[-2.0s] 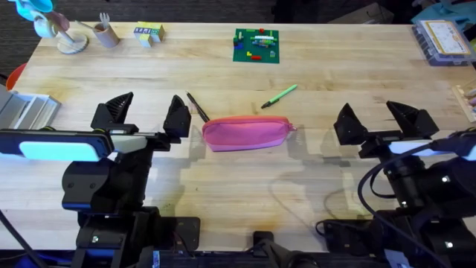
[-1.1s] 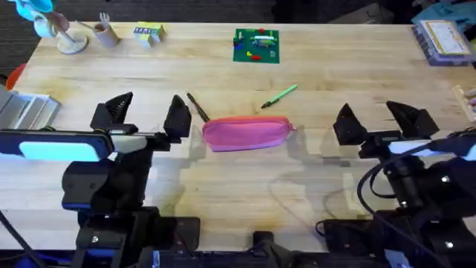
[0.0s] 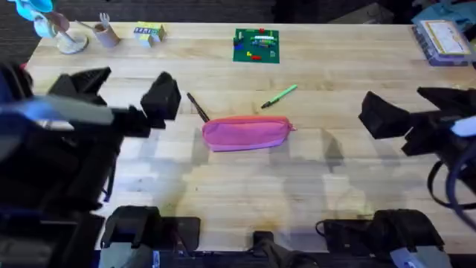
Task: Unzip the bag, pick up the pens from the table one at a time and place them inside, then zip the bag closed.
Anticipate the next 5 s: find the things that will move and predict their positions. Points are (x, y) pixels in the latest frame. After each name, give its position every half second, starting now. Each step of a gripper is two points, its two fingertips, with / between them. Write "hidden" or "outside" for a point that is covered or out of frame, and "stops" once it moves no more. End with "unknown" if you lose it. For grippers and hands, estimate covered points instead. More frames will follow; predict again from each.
robot's left gripper: (106, 68)/(158, 70) (107, 28)/(161, 31) (108, 10)/(162, 13) (147, 54)/(190, 75) (168, 66)/(194, 108) (182, 77)/(197, 120) (190, 90)/(201, 128) (205, 107)/(211, 139) (210, 112)/(215, 143) (213, 126)/(213, 126) (213, 126)/(213, 126)
robot's right gripper: (369, 90)/(418, 87) (369, 81)/(416, 78) (368, 77)/(416, 74) (368, 77)/(416, 74) (368, 77)/(416, 74) (368, 77)/(416, 74) (369, 76)/(416, 73) (369, 76)/(416, 73) (369, 76)/(416, 73) (369, 76)/(416, 73) (360, 78)/(404, 74)

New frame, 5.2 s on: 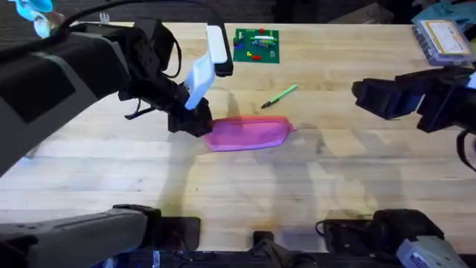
robot's right gripper: (354, 80)/(395, 74) (337, 102)/(372, 86) (327, 121)/(356, 99) (324, 122)/(352, 101) (324, 121)/(352, 100) (323, 119)/(350, 98) (307, 124)/(329, 103) (300, 136)/(314, 108) (296, 139)/(307, 112) (289, 136)/(299, 110) (284, 143)/(292, 120)

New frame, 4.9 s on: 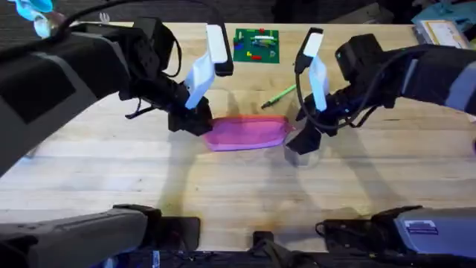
robot's right gripper: (284, 143)/(293, 119) (284, 134)/(289, 121) (286, 128)/(286, 127) (290, 119)/(290, 119) (292, 113)/(292, 113) (284, 101)/(284, 101) (266, 102)/(266, 102) (272, 101)/(274, 91) (298, 127)/(309, 84) (310, 125)/(330, 89) (312, 122)/(334, 90)

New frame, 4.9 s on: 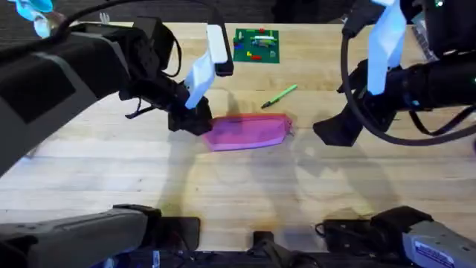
robot's right gripper: (312, 122)/(334, 90) (310, 123)/(332, 91) (299, 129)/(317, 102) (288, 132)/(302, 108) (279, 133)/(290, 111) (282, 127)/(285, 121) (283, 125)/(283, 125) (288, 114)/(289, 114) (275, 110)/(275, 110) (245, 110)/(245, 110) (227, 110)/(227, 110)

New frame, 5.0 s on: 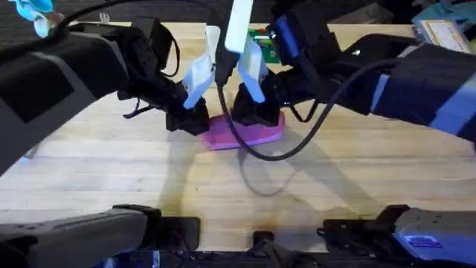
robot's left gripper: (210, 124)/(210, 124) (210, 124)/(210, 124) (211, 124)/(211, 124) (211, 124)/(211, 124) (209, 108)/(214, 139) (207, 107)/(212, 138) (192, 88)/(201, 119) (183, 75)/(193, 117) stops
robot's right gripper: (227, 110)/(227, 110) (212, 115)/(212, 115) (209, 135)/(214, 96) (236, 140)/(241, 93) (243, 139)/(249, 92) (250, 144)/(255, 97) (254, 132)/(261, 84) (255, 104)/(255, 104) (256, 114)/(256, 114) (249, 119)/(249, 119) (245, 118)/(245, 118)

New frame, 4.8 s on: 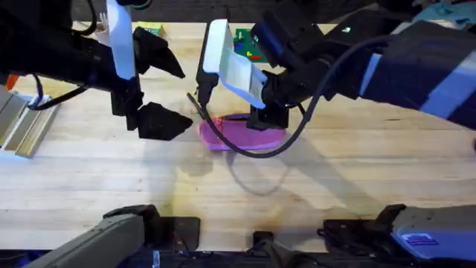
robot's right gripper: (246, 118)/(246, 118) (245, 126)/(245, 126) (246, 145)/(249, 112) (247, 141)/(251, 106) (261, 110)/(280, 72) (276, 86)/(307, 56) (285, 73)/(324, 53) (284, 74)/(325, 64) (290, 68)/(327, 75) (283, 65)/(316, 78) (282, 63)/(314, 78)

